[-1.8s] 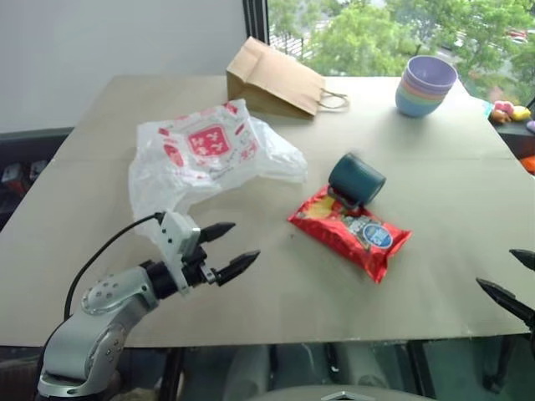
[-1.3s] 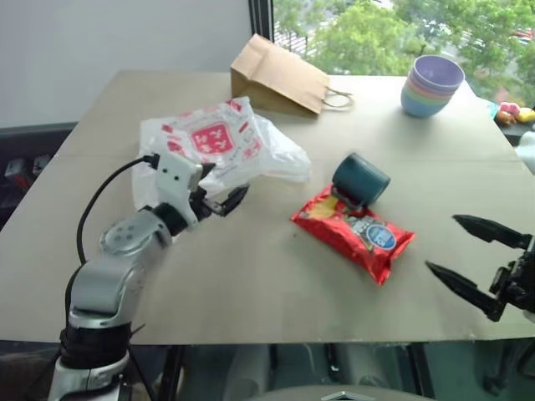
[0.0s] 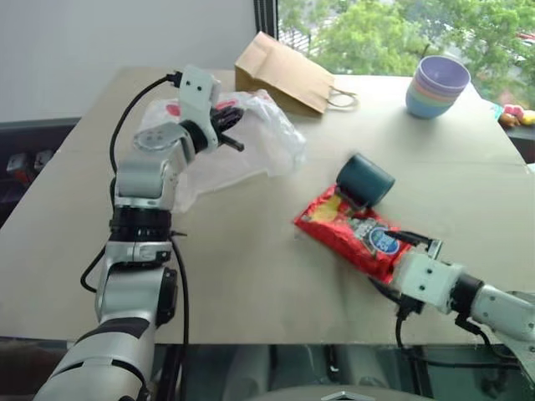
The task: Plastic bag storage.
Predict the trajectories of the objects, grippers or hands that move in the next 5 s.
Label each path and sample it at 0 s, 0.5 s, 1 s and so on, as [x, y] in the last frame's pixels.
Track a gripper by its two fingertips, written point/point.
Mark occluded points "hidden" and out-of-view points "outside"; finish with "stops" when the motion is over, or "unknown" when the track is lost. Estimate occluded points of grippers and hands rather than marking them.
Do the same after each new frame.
white plastic bag with red print: [215, 149] [217, 151] [218, 154] [229, 151] [243, 145] [250, 152] [252, 171] [248, 174] [247, 175] [245, 172] [241, 167]
red chip packet: [353, 233] [345, 226] [338, 220] [292, 209] [260, 192] [271, 173] [257, 167] [269, 179] [278, 184] [267, 173] [252, 162]
dark teal mug: [359, 181] [361, 180] [363, 178] [359, 180] [354, 183] [348, 184] [346, 184] [348, 184] [349, 185] [351, 183] [353, 182]
left gripper: [241, 109]/[243, 113] [243, 110]/[245, 114] [245, 112]/[247, 115] [260, 106]/[261, 109] [263, 115]/[265, 119] [260, 139]/[261, 142] [277, 136]/[278, 139] [268, 131]/[269, 134] [269, 123]/[271, 126] [267, 110]/[269, 114] [265, 102]/[267, 105]
right gripper: [368, 277]/[384, 232] [365, 255]/[375, 227] [362, 233]/[366, 221] [326, 207]/[327, 202] [293, 182]/[294, 178] [288, 163]/[289, 159] [272, 156]/[276, 146] [283, 173]/[297, 137] [304, 204]/[324, 167] [289, 189]/[300, 169] [271, 169]/[273, 163]

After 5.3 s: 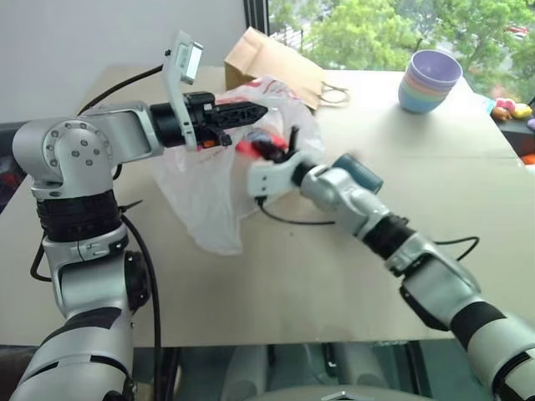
white plastic bag with red print: [236, 160] [240, 169] [242, 170] [242, 170] [238, 164] [237, 165] [234, 169] [247, 169] [267, 171] [272, 182] [267, 185]
red chip packet: [229, 155] [225, 176] [236, 175] [236, 175] [236, 173] [234, 177] [232, 179] [234, 182] [257, 190] [259, 195] [251, 199]
dark teal mug: [354, 181] [354, 181] [355, 181] [356, 183] [324, 203] [271, 147] [254, 150] [262, 158] [278, 164] hidden hidden
left gripper: [267, 108]/[267, 111] [266, 122]/[267, 125] [264, 127]/[266, 130] [269, 120]/[270, 123] [269, 100]/[270, 104] [266, 115]/[267, 119] [262, 119]/[263, 122] [268, 122]/[270, 124] [280, 119]/[281, 123] [273, 104]/[275, 107] [221, 195]/[223, 199]
right gripper: [251, 145]/[253, 141] [259, 189]/[269, 173] [307, 210]/[329, 174] [326, 197]/[332, 191] [299, 226]/[303, 220] [251, 170]/[255, 165] [237, 162]/[246, 150] [294, 185]/[314, 150] [259, 196]/[282, 158] [376, 166]/[417, 139] [384, 179]/[390, 177]

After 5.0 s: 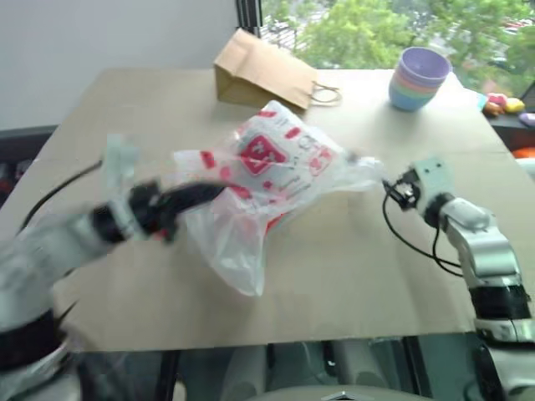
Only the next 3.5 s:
white plastic bag with red print: [266, 185] [268, 184] [268, 182] [271, 184] [274, 149] [280, 93] [293, 134] [306, 175]
red chip packet: [250, 199] [256, 197] [258, 195] [259, 195] [264, 169] [274, 128] [282, 154] [290, 181]
left gripper: [224, 184]/[227, 187] [221, 253]/[228, 268] [236, 278]/[250, 305] [257, 266]/[272, 282] [232, 171]/[236, 174] [162, 28]/[169, 30] [193, 111]/[201, 112] [224, 193]/[233, 195]
right gripper: [382, 180]/[389, 179] [384, 178]/[399, 167] [373, 186]/[400, 166] [365, 195]/[384, 180] [382, 120]/[387, 117] [396, 31]/[403, 29] [399, 122]/[408, 114] [403, 214]/[413, 199]

